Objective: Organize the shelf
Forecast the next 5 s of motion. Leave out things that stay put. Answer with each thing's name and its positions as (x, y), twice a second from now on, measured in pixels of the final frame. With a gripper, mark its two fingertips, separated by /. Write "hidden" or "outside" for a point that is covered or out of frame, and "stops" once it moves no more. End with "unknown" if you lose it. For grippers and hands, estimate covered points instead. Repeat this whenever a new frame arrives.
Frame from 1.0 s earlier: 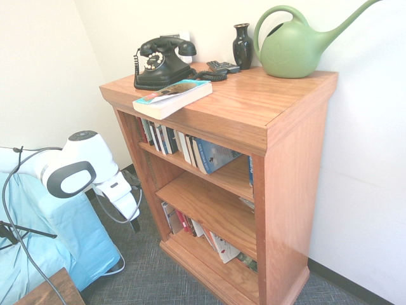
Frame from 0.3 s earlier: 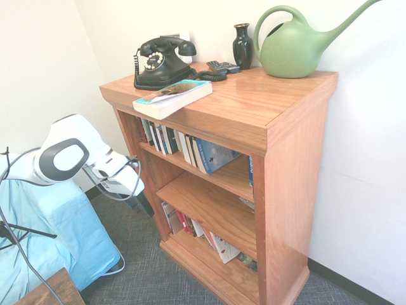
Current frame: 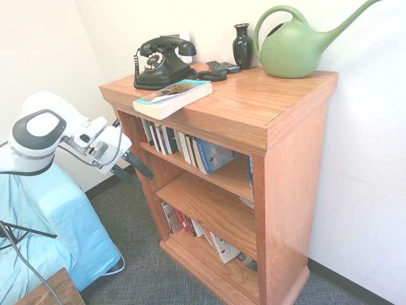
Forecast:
turquoise and gold paperback book: (173, 98) (173, 98) (173, 98) (173, 98) (173, 98) (173, 98) (173, 97) (170, 96) (153, 94) (139, 122) (141, 159)
gripper: (150, 177)/(140, 184) (132, 123)/(134, 146) (131, 101)/(136, 126) (148, 89)/(150, 115) (162, 90)/(163, 115) (162, 87)/(163, 109) (164, 94)/(164, 104) (163, 96)/(163, 100) (142, 91)/(143, 95) (124, 119)/(124, 123) (124, 157)/(123, 159)

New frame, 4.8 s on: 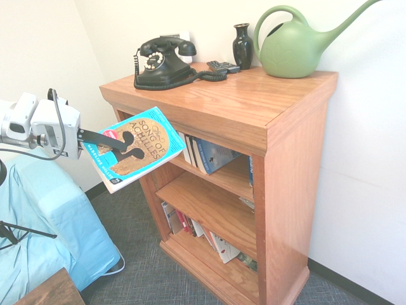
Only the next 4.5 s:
turquoise and gold paperback book: (134, 149) (152, 174) (170, 192) (188, 183) (201, 176) (204, 173) (206, 168) (211, 163) stops
gripper: (124, 144)/(123, 146) (134, 178)/(133, 179) (158, 194)/(156, 195) (181, 186)/(179, 186) (195, 174)/(192, 174) (196, 173)/(194, 173) (199, 167)/(196, 167) (204, 160)/(201, 160) (209, 160)/(206, 159) (209, 160)/(206, 159)

